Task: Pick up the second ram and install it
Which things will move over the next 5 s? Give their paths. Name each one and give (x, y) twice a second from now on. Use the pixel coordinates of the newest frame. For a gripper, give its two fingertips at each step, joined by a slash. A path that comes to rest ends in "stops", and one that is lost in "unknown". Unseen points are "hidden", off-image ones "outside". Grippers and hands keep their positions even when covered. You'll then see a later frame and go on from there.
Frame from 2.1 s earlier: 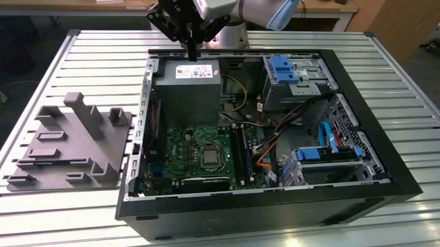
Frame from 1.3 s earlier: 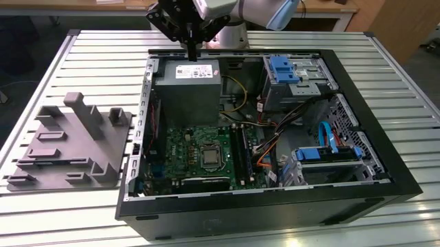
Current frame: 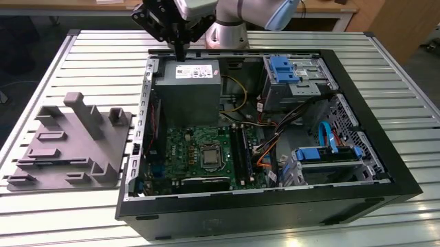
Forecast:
gripper: (182, 61)/(182, 61) (175, 61)/(175, 61) (168, 61)/(168, 61) (161, 61)/(161, 61) (153, 61)/(153, 61) (145, 61)/(145, 61) (137, 62)/(137, 62) (128, 62)/(128, 62) (114, 62)/(114, 62) (103, 63)/(102, 63) (91, 64)/(91, 64)

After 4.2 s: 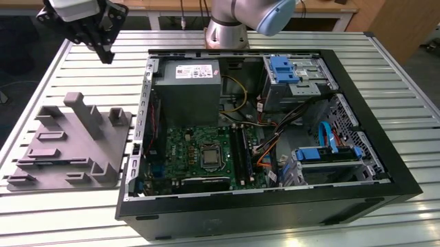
gripper: (109, 63)/(109, 63) (98, 63)/(98, 63) (86, 64)/(85, 64) (75, 65)/(75, 65) (67, 67)/(66, 67) (61, 69)/(61, 69) (56, 72)/(55, 72) (51, 75)/(51, 75) (48, 80)/(47, 80) (44, 84)/(44, 84) (40, 89)/(40, 89)

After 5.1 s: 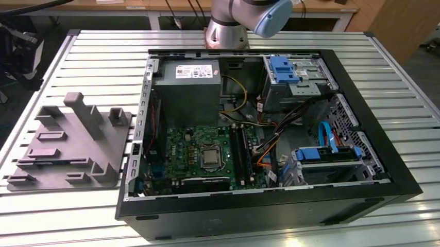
gripper: (39, 90)/(38, 90) (34, 94)/(34, 94) (30, 99)/(30, 99) (27, 104)/(26, 104) (24, 109)/(24, 109) (24, 114)/(24, 114) (25, 117)/(25, 117) (26, 121)/(26, 121) (25, 124)/(25, 124) (24, 128)/(24, 128) (24, 128)/(24, 128)

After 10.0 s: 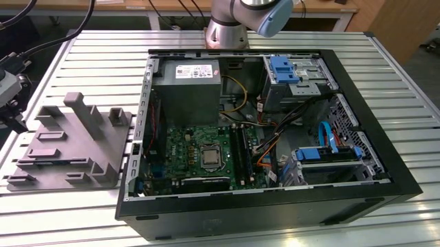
gripper: (25, 130)/(25, 130) (25, 131)/(25, 131) (26, 132)/(25, 132) (26, 132)/(26, 132) (26, 134)/(26, 134) (27, 135)/(27, 135) (27, 136)/(27, 136) (27, 137)/(27, 137) (28, 138)/(28, 138) stops

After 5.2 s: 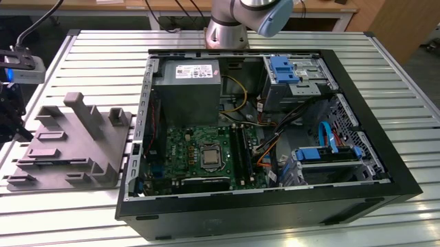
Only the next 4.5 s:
gripper: (29, 141)/(29, 141) (29, 141)/(29, 141) (31, 142)/(31, 142) (32, 144)/(32, 144) (36, 145)/(36, 145) (38, 147)/(38, 147) (40, 150)/(40, 150) (41, 151)/(41, 151) stops

